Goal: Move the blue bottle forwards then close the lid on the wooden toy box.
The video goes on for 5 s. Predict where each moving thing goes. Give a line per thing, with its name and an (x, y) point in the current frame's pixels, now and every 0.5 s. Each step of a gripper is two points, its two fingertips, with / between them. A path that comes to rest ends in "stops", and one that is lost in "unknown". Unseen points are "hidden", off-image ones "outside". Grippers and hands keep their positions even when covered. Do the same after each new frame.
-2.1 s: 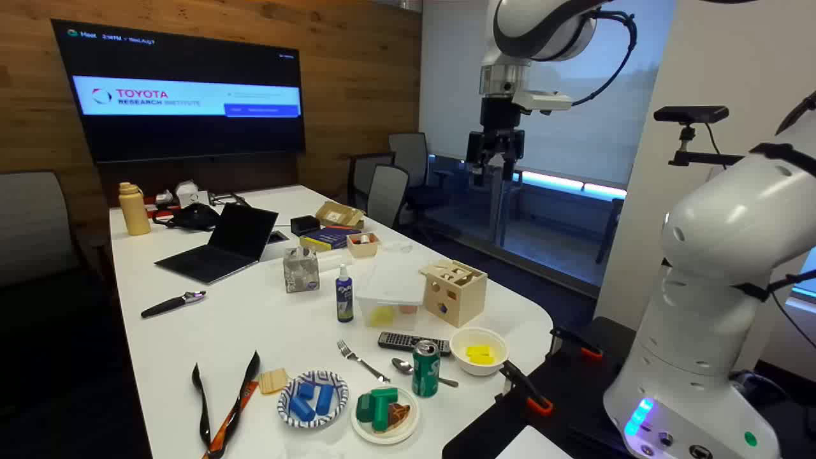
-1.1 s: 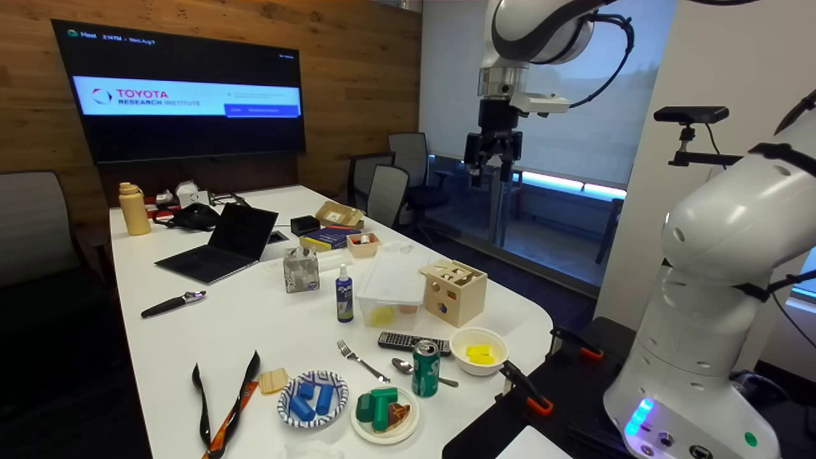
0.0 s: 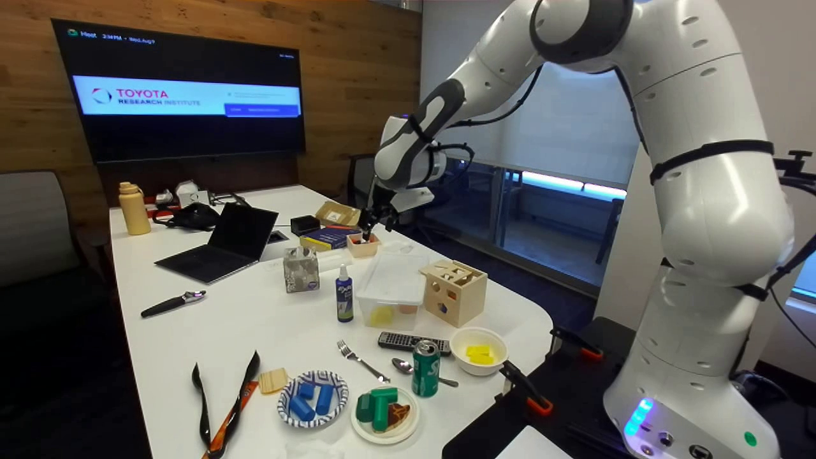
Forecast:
blue spray bottle: (344, 296) (344, 296) (345, 296) (347, 297) (348, 298) (347, 298) (346, 298) (344, 298) (341, 298) (344, 302) (358, 313)
gripper: (388, 230)/(367, 238) (361, 257)/(341, 266) (349, 268)/(332, 275) (347, 275)/(338, 279) (357, 275)/(337, 283) (353, 280)/(341, 285) (350, 280)/(339, 285) (341, 278)/(331, 282) (338, 272)/(327, 276) (348, 282)/(336, 287) (364, 293)/(352, 297)

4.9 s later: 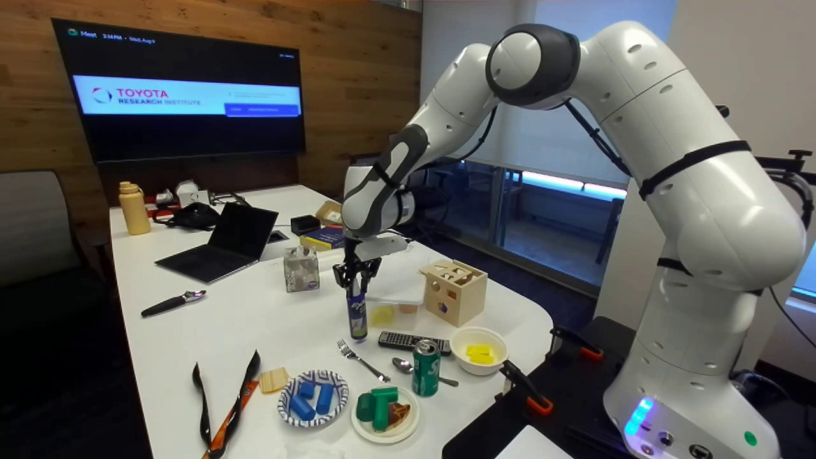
wooden toy box with lid: (454, 292) (454, 292) (454, 292) (454, 292) (454, 292) (454, 292) (454, 292) (454, 292) (455, 292) (461, 295) (470, 299)
gripper: (362, 292)/(350, 296) (370, 296)/(356, 301) (378, 287)/(352, 296) (402, 239)/(377, 246) (452, 226)/(428, 232) (462, 248)/(437, 254) (469, 260)/(444, 266) (471, 267)/(446, 272) (475, 269)/(449, 274) (481, 272)/(455, 277) (488, 281)/(462, 286)

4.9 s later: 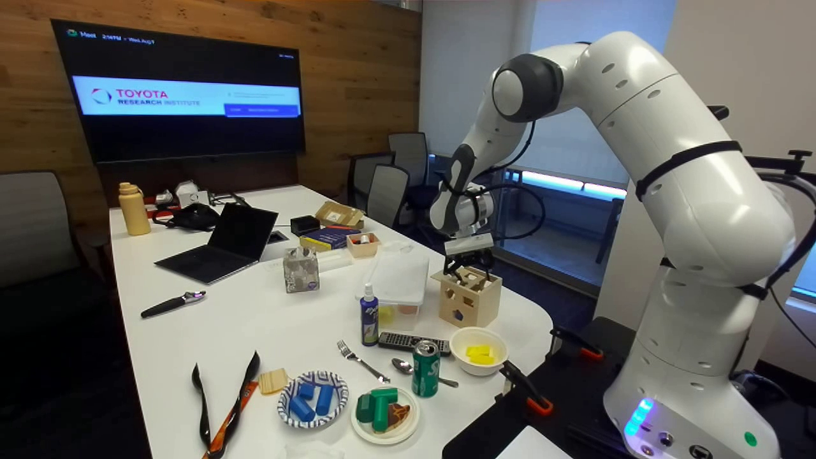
gripper: (488, 279)/(461, 285) (493, 286)/(465, 291) (494, 285)/(465, 289) (495, 285)/(466, 289) (499, 285)/(471, 288) (500, 286)/(471, 289) (500, 290)/(471, 293) (503, 291)/(474, 295) (512, 296)/(483, 300) (517, 298)/(488, 301) (520, 297)/(490, 300)

